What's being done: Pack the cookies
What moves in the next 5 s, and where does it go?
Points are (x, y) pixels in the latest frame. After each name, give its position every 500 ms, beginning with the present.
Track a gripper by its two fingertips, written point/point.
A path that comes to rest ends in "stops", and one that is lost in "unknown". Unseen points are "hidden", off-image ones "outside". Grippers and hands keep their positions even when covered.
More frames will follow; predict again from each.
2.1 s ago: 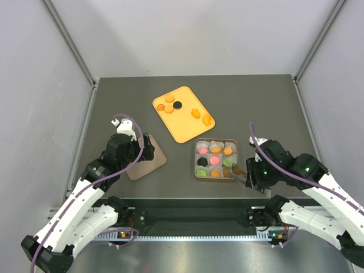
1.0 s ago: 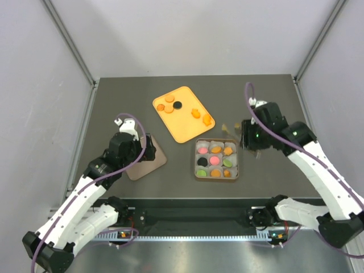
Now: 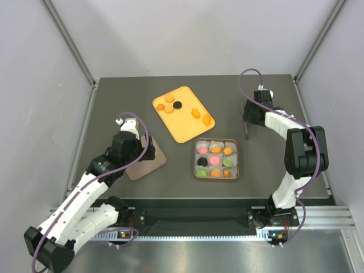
brown square tin lid: (145, 158) (145, 158) (145, 156) (144, 153) (146, 148) (151, 142) (165, 139) (178, 135) (192, 130) (194, 124) (195, 123)
robot's left gripper: (134, 150)/(154, 149) (131, 153)/(151, 147) (116, 174)/(128, 160) (121, 168)/(125, 162) (124, 159)/(124, 159) (130, 151)/(130, 151) (148, 151)/(148, 151) (158, 146)/(158, 146) (154, 135)/(169, 134) (185, 144)/(201, 158) (190, 135)/(204, 149)
robot's right gripper: (245, 119)/(257, 123) (242, 117)/(258, 122) (219, 114)/(235, 113) (214, 124)/(230, 122) (211, 126)/(226, 124) (195, 128)/(207, 125) (182, 131)/(192, 128) (186, 130)/(189, 129) (199, 118)/(200, 118) (203, 110)/(204, 110) (204, 111)/(205, 111)

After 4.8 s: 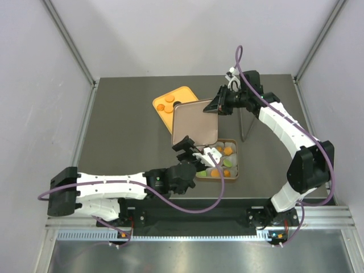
brown square tin lid: (195, 123) (195, 123) (194, 122) (195, 121) (201, 125) (212, 136) (222, 147) (222, 154) (220, 155) (219, 156) (218, 156)
robot's left gripper: (188, 136)/(202, 150) (192, 133)/(202, 145) (196, 130)/(200, 135) (199, 127)/(200, 129) (198, 125)/(200, 126) (209, 137)/(210, 136) (215, 141)/(215, 140) (214, 147)/(215, 146) (212, 148)/(213, 147) (209, 148)/(210, 145) (202, 147)/(205, 142)
robot's right gripper: (204, 111)/(205, 111) (204, 110)/(205, 111) (204, 111)/(205, 111) (205, 105)/(215, 110) (246, 91)/(262, 95) (238, 122)/(253, 126) (233, 137)/(248, 141) (229, 145)/(242, 149) (228, 146)/(240, 150) (227, 150)/(240, 155) (227, 150)/(240, 155)

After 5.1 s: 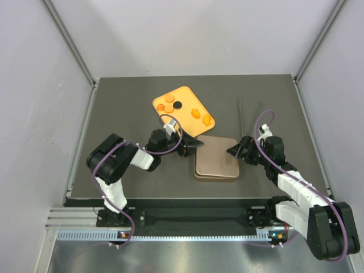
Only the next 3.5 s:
robot's left gripper: (201, 147)/(203, 142) (194, 148)/(197, 143) (186, 154)/(193, 148) (192, 160)/(200, 157) (194, 161)/(199, 158) (194, 160)/(199, 158) (183, 148)/(194, 146) (159, 137)/(173, 137)
robot's right gripper: (228, 150)/(240, 155) (227, 152)/(239, 157) (225, 149)/(239, 153) (219, 151)/(235, 153) (219, 153)/(235, 155) (222, 153)/(236, 154) (228, 130)/(246, 133) (238, 124)/(257, 125)

